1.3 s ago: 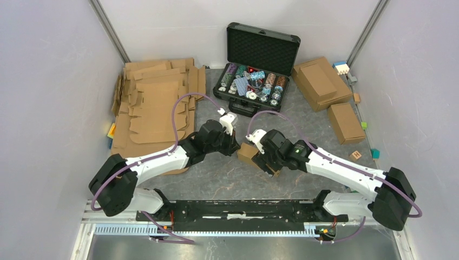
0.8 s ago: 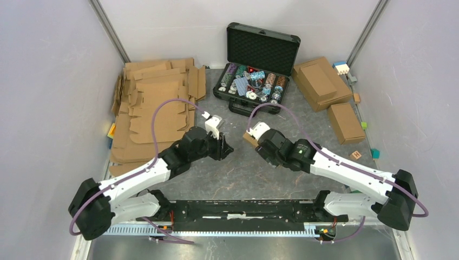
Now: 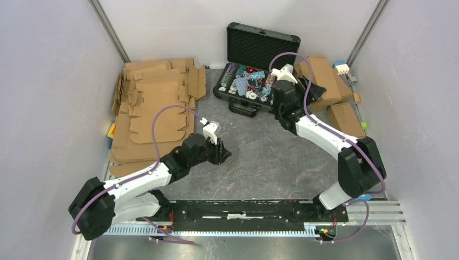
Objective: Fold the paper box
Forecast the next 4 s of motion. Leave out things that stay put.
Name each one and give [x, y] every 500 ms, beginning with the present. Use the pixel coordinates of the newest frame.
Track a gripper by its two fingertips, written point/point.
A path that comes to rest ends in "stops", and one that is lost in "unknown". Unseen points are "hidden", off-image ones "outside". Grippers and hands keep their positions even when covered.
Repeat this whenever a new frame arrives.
small brown cardboard box: [319, 79] [327, 61] [322, 66] [318, 70] stops
robot's left gripper: [226, 151]/[231, 153] [226, 152]/[231, 154] [227, 156]/[231, 158] [227, 156]/[232, 158] [227, 156]/[232, 158] [227, 156]/[232, 158] [227, 155]/[232, 158] [227, 155]/[232, 158] [212, 143]/[229, 148]
robot's right gripper: [317, 92]/[325, 88] [322, 69]/[327, 63] [321, 75]/[329, 68] [311, 79]/[326, 69] [299, 79]/[317, 70] [297, 76]/[299, 75] [306, 83]/[306, 83] [291, 98]/[309, 91] [293, 134]/[313, 131]

